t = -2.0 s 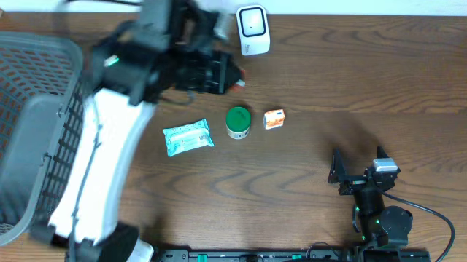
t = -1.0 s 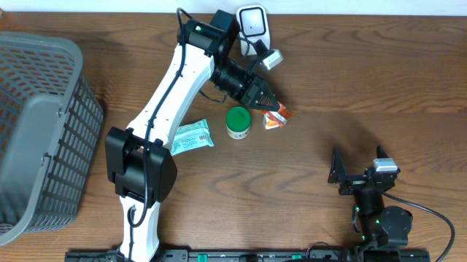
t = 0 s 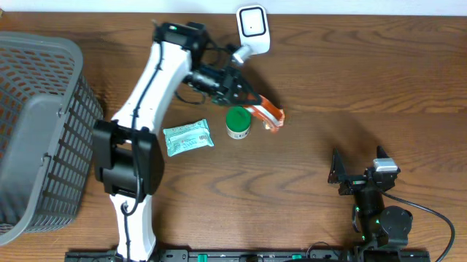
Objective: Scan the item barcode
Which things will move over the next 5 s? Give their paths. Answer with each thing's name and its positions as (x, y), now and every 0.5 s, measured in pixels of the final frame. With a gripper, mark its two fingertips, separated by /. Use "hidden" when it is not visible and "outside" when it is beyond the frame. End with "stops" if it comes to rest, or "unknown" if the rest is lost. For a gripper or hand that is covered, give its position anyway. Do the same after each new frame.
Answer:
orange-red snack packet: (265, 113) (244, 104) (230, 97) (231, 61) (232, 26) (242, 18) (248, 28) (253, 31) (267, 42) (284, 55) (300, 68)
robot's left gripper: (259, 103)/(260, 102) (239, 96)/(239, 96) (228, 87)/(229, 87) (238, 52)/(240, 52) (251, 34)/(252, 35) (258, 32)/(259, 34) (262, 46)/(263, 48) (267, 52)/(268, 54) (264, 42)/(264, 44) (263, 18)/(264, 20) (303, 68)/(304, 70)

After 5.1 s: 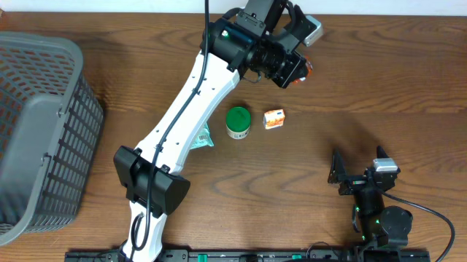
orange-red snack packet: (304, 71) (314, 83) (324, 95) (330, 103) (339, 93) (346, 88) (350, 86) (367, 91) (414, 98) (466, 100) hidden
robot's left gripper: (305, 74)/(306, 75) (317, 87)/(318, 88) (327, 89)/(328, 89) (331, 88)/(332, 87) (341, 69)/(342, 68) (341, 69)/(342, 68) (342, 70)/(344, 69) (350, 79)/(352, 78) (333, 74)/(347, 59) (331, 85)/(357, 71) (317, 89)/(348, 87)
robot's right gripper: (336, 149)/(375, 146) (350, 146)/(388, 149) (357, 174)/(400, 173) (356, 145)/(396, 152) (325, 123)/(363, 120) (336, 108)/(362, 107) (349, 99)/(349, 99) (380, 111)/(380, 111) (433, 126)/(433, 126) outside outside

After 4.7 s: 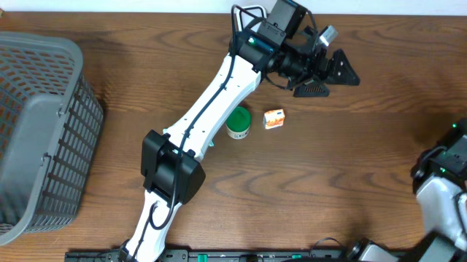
white jar with green lid: (238, 122) (238, 122) (238, 122) (238, 122) (238, 122) (238, 122) (238, 122) (237, 123) (237, 124) (242, 130) (252, 134)
robot's left gripper: (330, 92)/(357, 84) (300, 77)/(334, 84) (234, 16)/(274, 23) outside outside (58, 5)/outside (39, 12)/outside (37, 14)/outside (37, 15)/outside (38, 18)/(110, 2) (40, 25)/(111, 11)
robot's right gripper: outside outside outside (331, 73)/(342, 78) (259, 76)/(293, 81) (229, 97)/(265, 100) (219, 115)/(253, 116) (222, 125)/(251, 126) (226, 124)/(246, 125) (226, 133)/(247, 133) (242, 130)/(262, 136)

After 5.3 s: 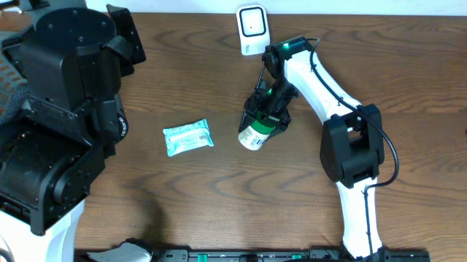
white jar with green lid: (257, 133) (253, 134) hidden hidden hidden hidden hidden hidden hidden (430, 73) (438, 99)
robot's right gripper: (242, 131)/(261, 138) (238, 132)/(256, 141) (228, 112)/(245, 119) (231, 56)/(249, 59) (253, 1)/outside (247, 3)/outside (248, 3)/outside (259, 13)/(280, 8) (368, 30)/(393, 31) (451, 65)/outside (451, 106)/(466, 123)

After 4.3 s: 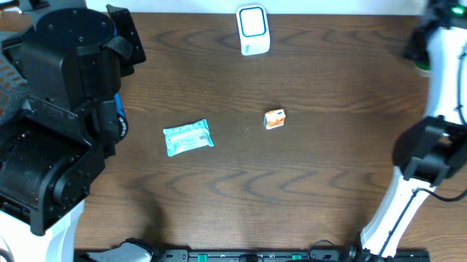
white jar with green lid: (426, 63) (435, 88) (444, 114) (448, 124) stops
small orange and white box: (274, 119) (274, 119) (274, 119) (274, 119) (274, 119) (274, 119) (274, 119) (275, 122) (277, 131) (279, 138) (257, 140)
robot's right gripper: (424, 55)/(449, 63) (464, 91)/outside (444, 111)/(462, 134) outside (403, 56)/(417, 69) (301, 74)/(314, 77) (263, 92)/(284, 92) (263, 110)/(276, 109) (262, 131)/(275, 130) (297, 117)/(308, 118) (284, 144)/(290, 144)

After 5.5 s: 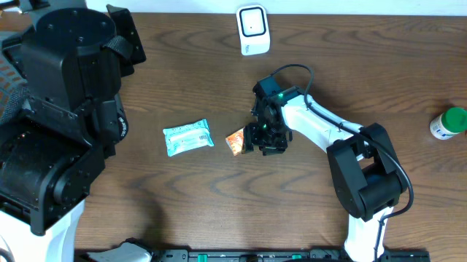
small orange and white box: (240, 140) (240, 141) (239, 142) hidden hidden hidden (263, 143) stops
robot's right gripper: (244, 152)/(263, 154) (245, 145)/(274, 143) (239, 144)/(266, 128) (228, 150)/(253, 130) (233, 149)/(252, 133) (248, 148)/(275, 142) (244, 149)/(277, 142) (252, 157)/(287, 151) (257, 159)/(293, 164) (252, 142)/(286, 143) (254, 138)/(287, 135)

